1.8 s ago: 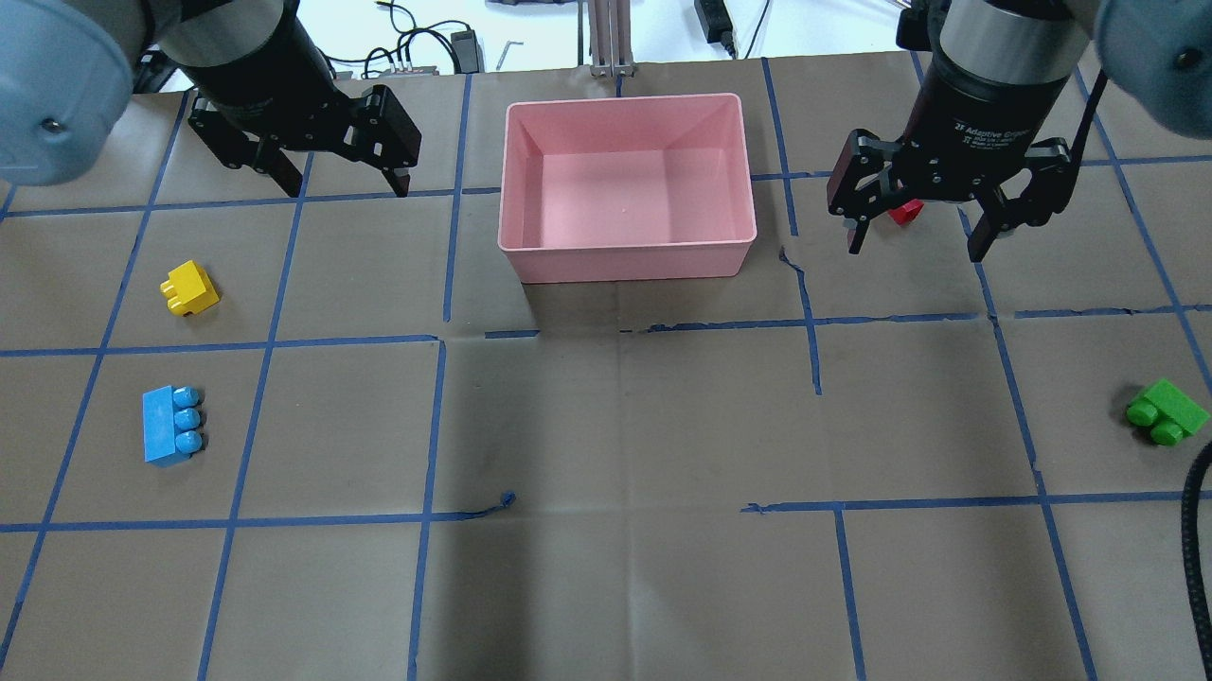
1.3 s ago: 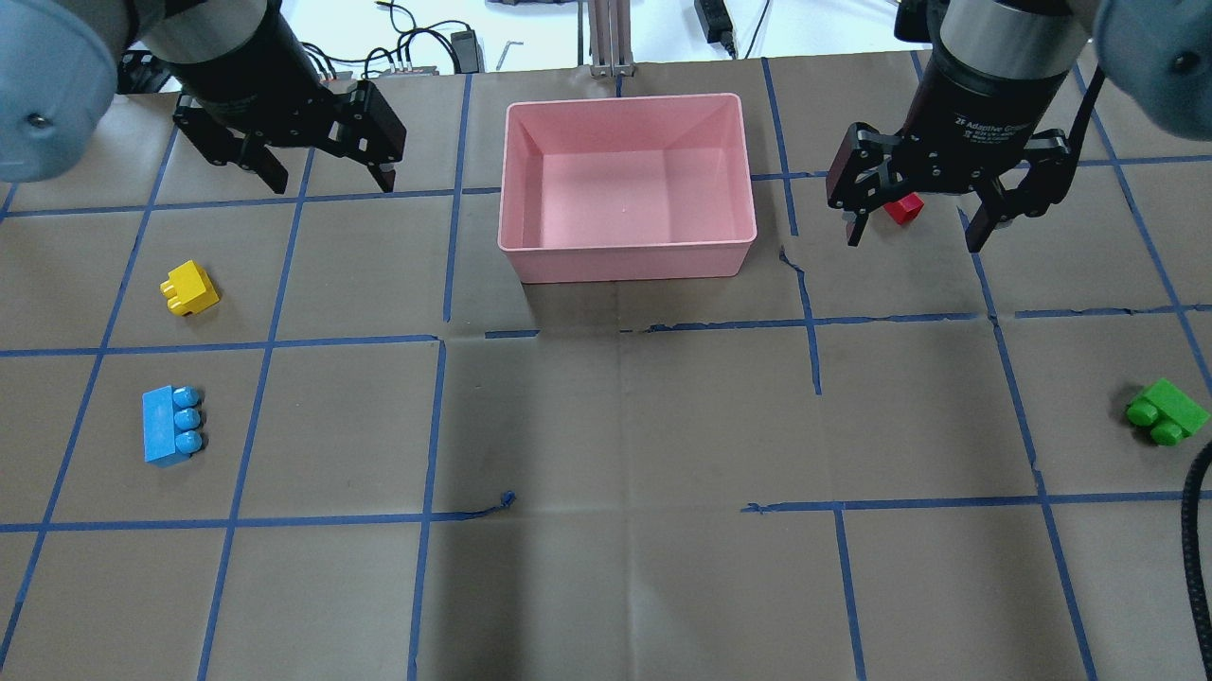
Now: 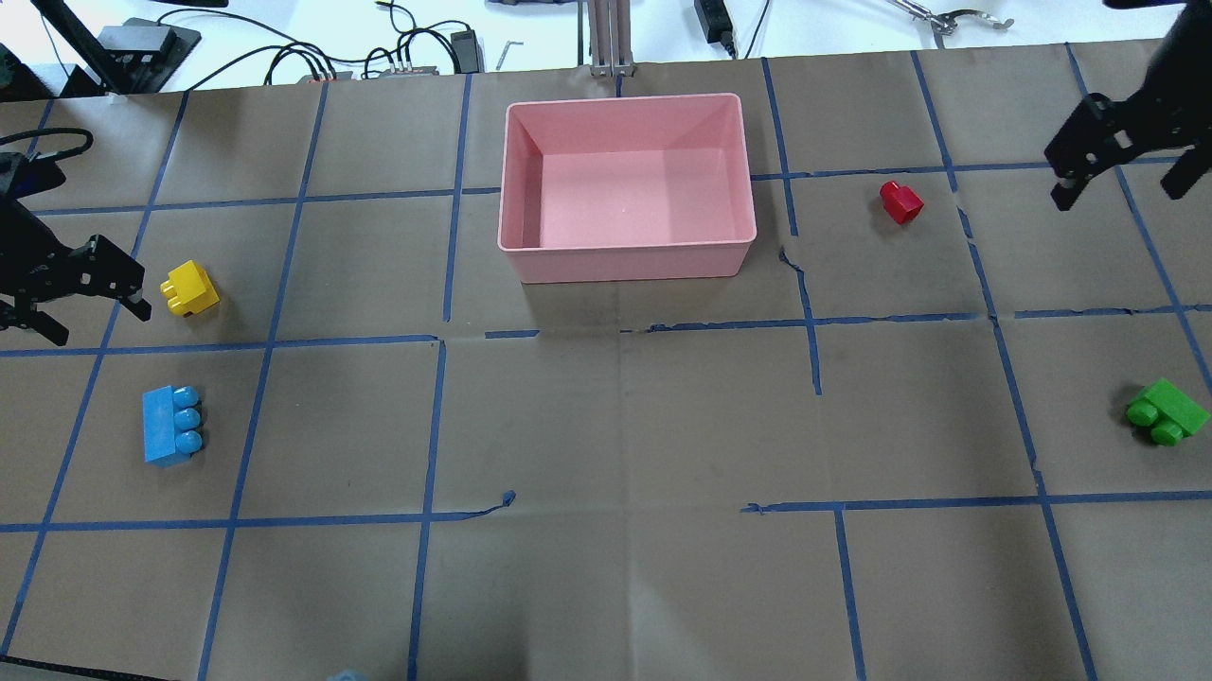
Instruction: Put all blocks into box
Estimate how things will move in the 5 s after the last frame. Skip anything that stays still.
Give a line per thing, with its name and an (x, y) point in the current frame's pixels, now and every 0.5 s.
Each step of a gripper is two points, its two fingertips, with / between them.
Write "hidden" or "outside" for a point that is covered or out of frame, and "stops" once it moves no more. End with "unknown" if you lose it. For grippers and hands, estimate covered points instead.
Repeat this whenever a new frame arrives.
blue block: (172, 426) (172, 426) (172, 426) (169, 431) (171, 409) (178, 373) (284, 253) (445, 159) (553, 168) (573, 190) (594, 212)
robot's left gripper: (88, 352)/(162, 329) (125, 406)/(196, 384) (142, 427)/(211, 407) (140, 440)/(205, 423) (146, 435)/(196, 422) (165, 375)/(214, 362) (272, 251)/(320, 250) (431, 153)/(477, 159) (538, 164)/(582, 168) (538, 173)/(597, 179) (439, 145)/(509, 150)
robot's right gripper: (1111, 214)/(1210, 196) outside outside outside (1193, 381)/outside (1158, 407)/(1198, 370) (1148, 414)/(1185, 377) (1145, 419)/(1181, 380) (1137, 438)/(1170, 399) (1144, 441)/(1173, 402) (1150, 438)/(1174, 407)

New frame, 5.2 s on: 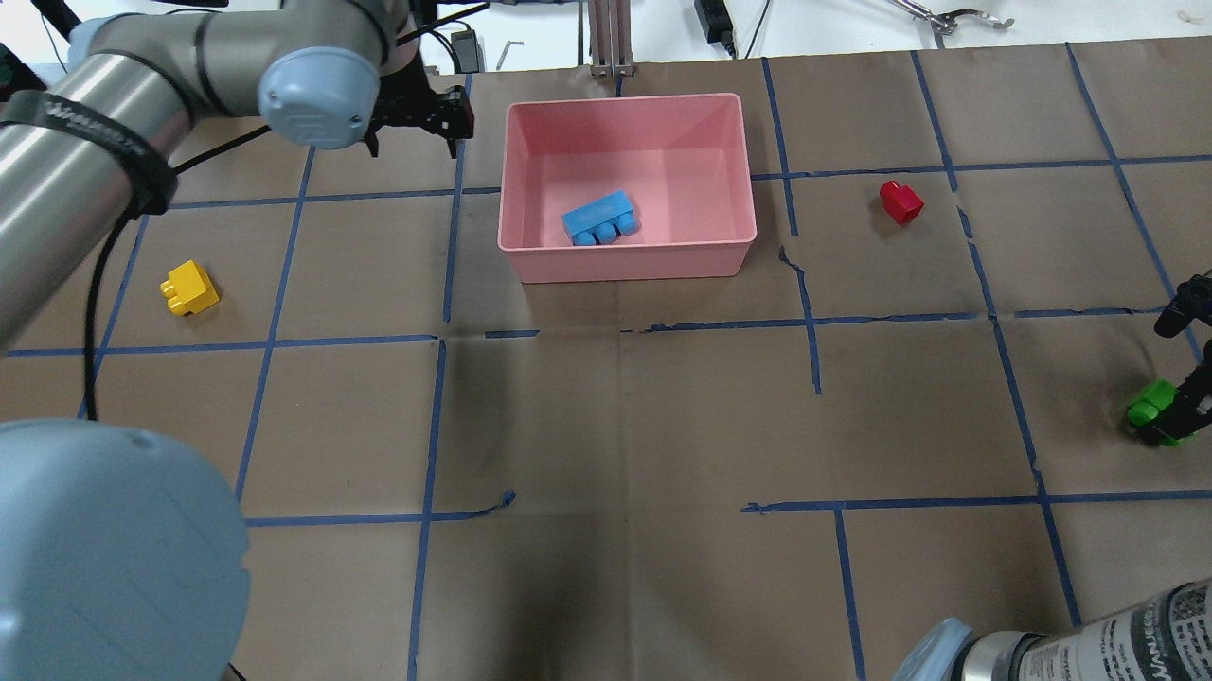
yellow block: (189, 289) (189, 289) (189, 289) (189, 289) (189, 289) (207, 260) (232, 232) (413, 179) (537, 171) (555, 177) (555, 176)
green block: (1159, 412) (1177, 361) (1130, 295) (953, 198) (776, 100) (726, 141) (689, 183) (697, 195) stops
robot's left gripper: (379, 153)/(450, 153) (204, 218)/(278, 204) (148, 257)/(216, 236) (150, 293)/(212, 270) (164, 298)/(211, 280) (164, 285)/(206, 269) (244, 211)/(288, 200) (409, 148)/(454, 147) (530, 163)/(573, 166) (527, 169)/(588, 176) (483, 170)/(555, 177)
robot's right gripper: (1154, 436)/(1176, 409) (1184, 412)/(1209, 383) (1141, 299)/(1174, 274) (960, 169)/(1003, 147) (744, 119)/(791, 105) (673, 160)/(715, 153) (665, 171)/(719, 167) (687, 130)/(754, 125) (795, 106)/(862, 100) (870, 133)/(930, 119) (885, 185)/(936, 163)

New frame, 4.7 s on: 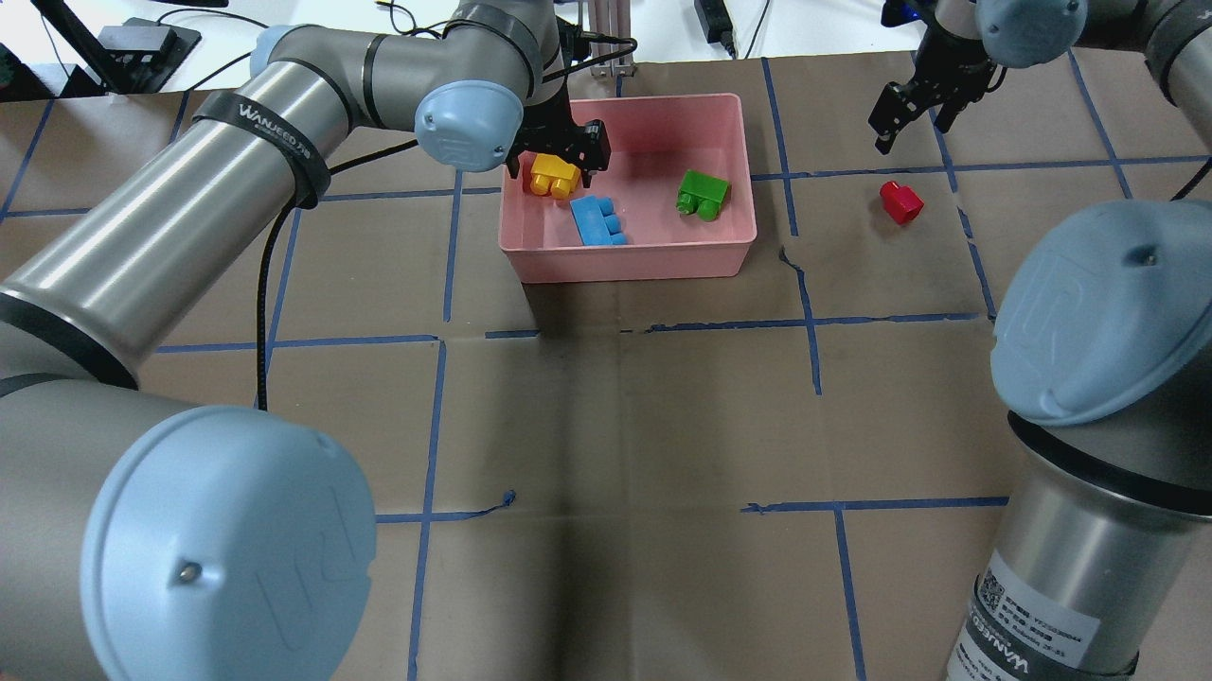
red block: (901, 202) (901, 202) (905, 201) (918, 178) (887, 136) (764, 119) (679, 149) (652, 179) (644, 198) (638, 210) (638, 210)
robot's left gripper: (518, 172)/(584, 179) (462, 164)/(538, 170) (412, 159)/(502, 165) (347, 191)/(443, 193) (308, 197)/(405, 195) stops
robot's right gripper: (882, 151)/(938, 132) (883, 200)/(932, 178) (889, 218)/(919, 201) (906, 195)/(925, 185) (895, 136)/(918, 128) (758, 116)/(784, 112) (657, 166)/(682, 165) (631, 169)/(690, 168) (672, 137)/(743, 137) (769, 132)/(850, 130) (846, 198)/(944, 194)

